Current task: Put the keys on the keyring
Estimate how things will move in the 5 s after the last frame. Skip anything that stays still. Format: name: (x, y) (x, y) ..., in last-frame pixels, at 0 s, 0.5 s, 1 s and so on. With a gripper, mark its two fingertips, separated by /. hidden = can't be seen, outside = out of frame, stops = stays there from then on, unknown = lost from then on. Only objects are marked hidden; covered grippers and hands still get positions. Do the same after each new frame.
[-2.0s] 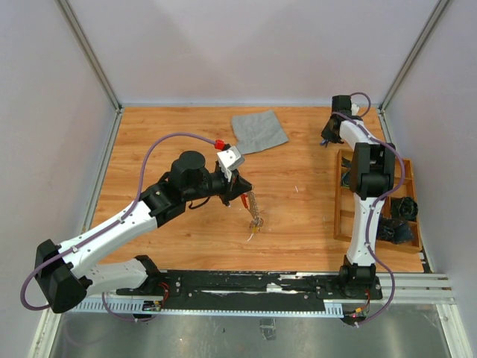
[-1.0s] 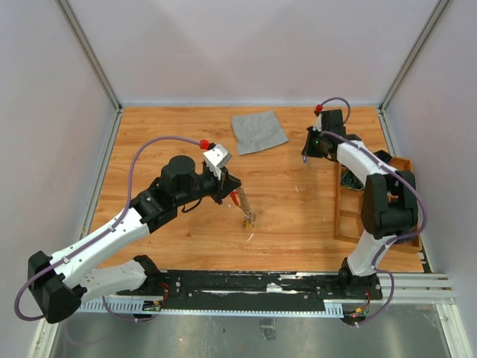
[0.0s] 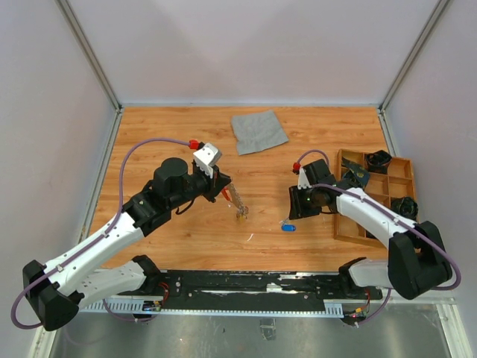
metal keyring holder with red handle: (235, 198) (233, 197) (231, 197) (232, 198) (232, 199) (234, 201) (239, 207) (245, 209) (250, 210) stops
key with blue tag: (287, 226) (287, 226) (287, 226) (287, 226) (287, 226) (285, 221) (280, 208) (278, 210) (271, 210) (262, 208) (260, 201)
robot's left gripper: (230, 179)/(230, 179) (230, 180)/(230, 180) (227, 178)/(227, 178) (227, 180)/(227, 180) (226, 179)/(226, 179) (226, 180)/(226, 180) (236, 190)/(236, 190) (247, 194)/(247, 194) (256, 197)/(256, 197) stops
robot's right gripper: (291, 218)/(298, 216) (288, 221)/(296, 218) (284, 219)/(291, 218) (284, 223)/(289, 223) (284, 224)/(286, 224) (280, 221)/(280, 221) (279, 203)/(279, 203) (277, 200)/(277, 200) (272, 203)/(272, 203) (261, 202)/(261, 201) (260, 194)/(261, 193)

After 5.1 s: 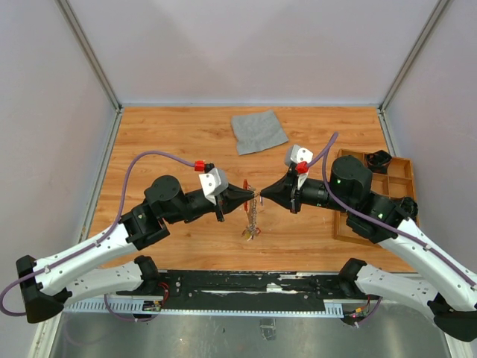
metal keyring holder with red handle: (250, 209) (251, 208) (254, 208) (252, 208) (252, 207) (253, 207) (252, 205) (250, 201) stops
key with blue tag: (261, 199) (260, 199) (260, 200) (258, 201) (259, 201) (260, 200) (259, 198) (257, 194) (256, 191) stops
robot's left gripper: (254, 195)/(254, 195) (254, 194)/(254, 194) (254, 193)/(254, 193) (254, 193)/(254, 193) (254, 193)/(254, 193) (254, 193)/(254, 193) (251, 186)/(251, 186) (249, 183)/(249, 183) stops
robot's right gripper: (260, 193)/(261, 193) (259, 192)/(260, 192) (259, 193)/(259, 192) (258, 194)/(258, 194) (260, 193)/(260, 193) (260, 194)/(260, 193) (259, 192)/(259, 192) (257, 185)/(257, 185) (257, 182)/(257, 182) stops

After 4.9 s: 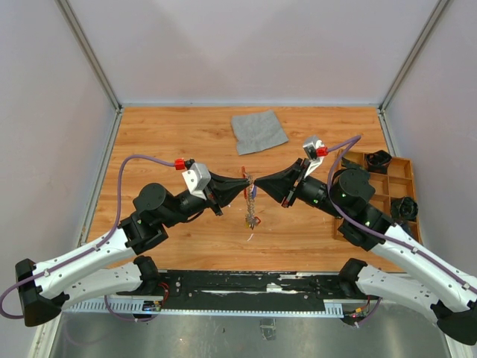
key with blue tag: (254, 189) (256, 189) (256, 189) (254, 189) (253, 189) (252, 189) (252, 189) (250, 189) (251, 189) (251, 189) (259, 180)

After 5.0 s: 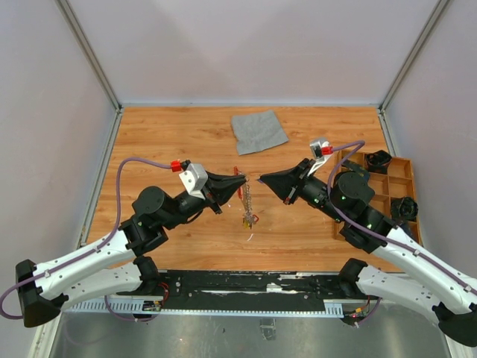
metal keyring holder with red handle: (244, 197) (249, 193) (252, 199) (253, 209) (253, 213) (252, 207) (247, 195) (239, 196) stops
key with blue tag: (259, 180) (256, 183) (267, 200) (265, 208) (268, 256) (279, 296) stops
robot's left gripper: (245, 178)/(245, 178) (248, 175)/(248, 175) (251, 179)/(251, 179) (255, 193)/(255, 193) (255, 195)/(255, 195) (248, 183)/(248, 183) (242, 172)/(242, 172) (238, 173)/(238, 173) (237, 176)/(237, 176) (236, 179)/(236, 179) (236, 179)/(236, 179)
robot's right gripper: (262, 176)/(262, 175) (260, 176)/(261, 176) (266, 196)/(266, 195) (267, 203)/(267, 202) (270, 200)/(269, 200) (275, 193)/(277, 184) (277, 227)/(285, 218) (280, 270)/(288, 265) (281, 286)/(290, 284) (280, 291)/(288, 290) (282, 291)/(286, 291)

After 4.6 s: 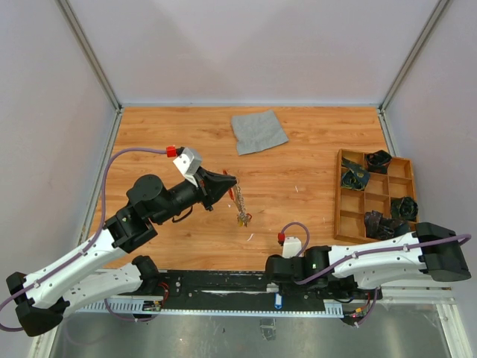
metal keyring holder with red handle: (237, 198) (237, 199) (237, 199) (237, 198) (237, 198) (237, 198) (238, 198) (238, 198) (238, 198) (242, 201) (247, 207)
key with blue tag: (279, 296) (278, 294) (277, 292) (277, 292) (277, 292) (277, 293) (276, 293) (276, 292) (275, 287) (275, 264) (278, 231)
robot's left gripper: (236, 179)/(236, 179) (236, 179)/(236, 179) (237, 180)/(237, 180) (237, 180)/(237, 180) (237, 180)/(237, 180) (238, 180)/(238, 180) (238, 180)/(238, 180) (238, 180)/(238, 180) (238, 180)/(238, 180) (240, 182)/(240, 182) (249, 192)/(249, 192)
robot's right gripper: (281, 291)/(288, 291) (283, 290)/(283, 290) (283, 271)/(284, 271) (278, 281)/(286, 276) (274, 285)/(280, 281) (278, 288)/(284, 284) (275, 287)/(280, 284) (275, 285)/(279, 284) (275, 283)/(276, 283) (275, 249)/(275, 249) (279, 224)/(279, 224)

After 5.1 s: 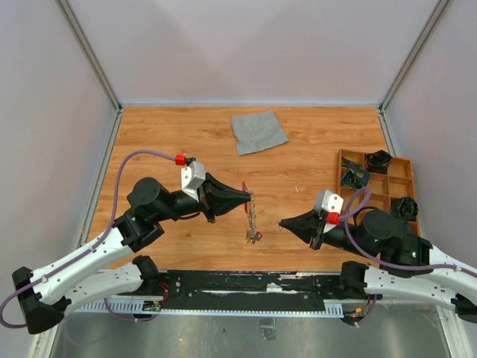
metal keyring holder with red handle: (249, 212) (254, 226) stops
key with blue tag: (280, 225) (270, 222) (264, 224) (262, 222) stops
robot's left gripper: (250, 197)/(250, 197) (254, 210)/(254, 210) stops
robot's right gripper: (279, 221)/(279, 221) (269, 217)/(269, 216) (262, 220)/(262, 219) (261, 216)/(262, 216) stops

